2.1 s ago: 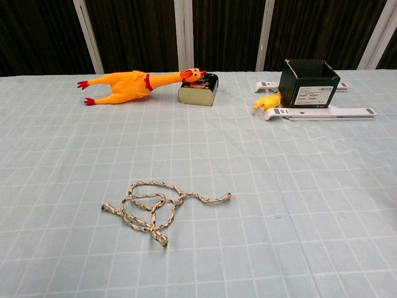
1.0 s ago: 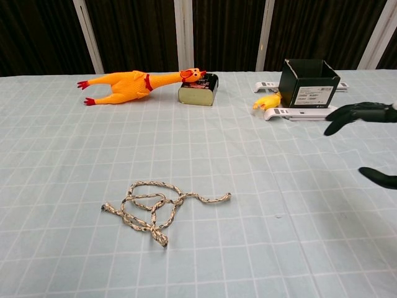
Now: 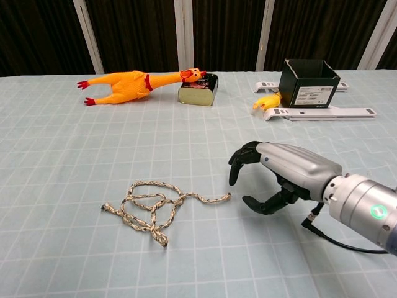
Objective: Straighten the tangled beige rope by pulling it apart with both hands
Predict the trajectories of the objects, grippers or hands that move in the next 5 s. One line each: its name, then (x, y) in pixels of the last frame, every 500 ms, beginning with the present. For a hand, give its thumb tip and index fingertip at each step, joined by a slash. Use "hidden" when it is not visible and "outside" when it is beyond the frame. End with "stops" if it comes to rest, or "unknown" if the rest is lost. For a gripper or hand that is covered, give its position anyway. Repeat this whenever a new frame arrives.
beige braided rope: (158, 207) (158, 207) (158, 207) (158, 207) (158, 207) (158, 207) (158, 207) (158, 207) (161, 208) (173, 205) (183, 202)
right robot hand: (244, 199)/(232, 184) (234, 203)/(226, 192) (229, 202)/(223, 195) (225, 201)/(219, 193) (223, 206)/(218, 198) (222, 208)/(217, 199) (220, 205)/(215, 199) (221, 203)/(218, 199) (225, 199)/(222, 197) (240, 184)/(236, 183) (251, 178)/(247, 177)

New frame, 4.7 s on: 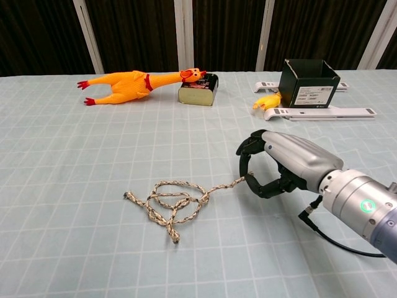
beige braided rope: (180, 202) (186, 202) (192, 201) (192, 201) (192, 201) (192, 201) (192, 201) (192, 202) (192, 202) (192, 199) (190, 191)
left robot hand: outside (26, 189)/(52, 161) (95, 197)/(112, 179) (128, 195)/(140, 180) (146, 199)/(155, 187) (143, 202)/(151, 191) (147, 203)/(151, 195) (148, 200)/(152, 194) (148, 198)/(151, 194) (145, 188)/(149, 185) (113, 165)/(117, 162)
right robot hand: (247, 177)/(243, 176) (254, 179)/(251, 178) (260, 177)/(256, 177) (260, 177)/(256, 177) (258, 177)/(254, 177) (259, 176)/(255, 176) (259, 178)/(256, 178) (260, 178)/(257, 178) (259, 179)/(255, 179) (261, 178)/(257, 178) (273, 175)/(269, 175)

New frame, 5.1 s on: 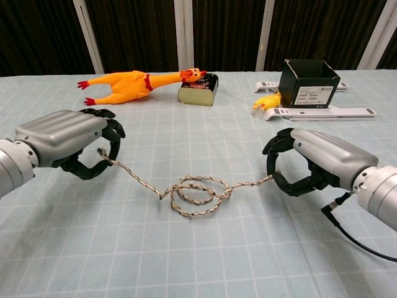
beige braided rope: (189, 189) (176, 177) (160, 173) (166, 129) (174, 163) (176, 148) (180, 117) (181, 139) (179, 160) (163, 183) (163, 183)
left robot hand: (108, 162)/(112, 158) (40, 137)/(45, 134) outside outside outside outside outside outside outside outside outside
right robot hand: (275, 175)/(271, 174) (309, 165)/(305, 165) (330, 148)/(325, 148) (359, 119)/(354, 119) (380, 111)/(375, 111) (387, 113)/(382, 112) outside outside outside outside outside

